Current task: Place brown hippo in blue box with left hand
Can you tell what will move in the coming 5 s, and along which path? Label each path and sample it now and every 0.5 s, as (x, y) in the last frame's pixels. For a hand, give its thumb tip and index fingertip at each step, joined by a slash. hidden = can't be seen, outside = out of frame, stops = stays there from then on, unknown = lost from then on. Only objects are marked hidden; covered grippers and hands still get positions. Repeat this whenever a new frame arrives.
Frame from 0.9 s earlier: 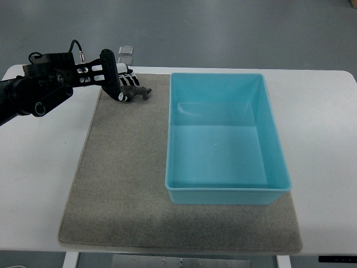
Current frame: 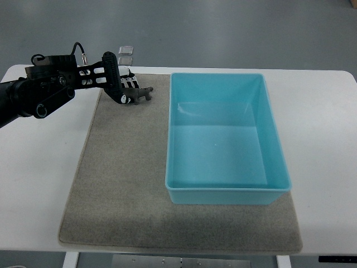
brown toy hippo: (137, 94) (135, 89) (137, 69) (175, 67) (211, 103) (215, 116) (217, 122) stops
black and white robot hand: (132, 102)/(127, 92) (131, 96)/(125, 86) (131, 76)/(124, 64) (167, 75)/(158, 61) (202, 108)/(197, 91) (206, 115)/(225, 85) (191, 100)/(213, 66) (154, 63)/(162, 32) (120, 35)/(118, 7) (92, 38)/(104, 15) (76, 40)/(95, 20)

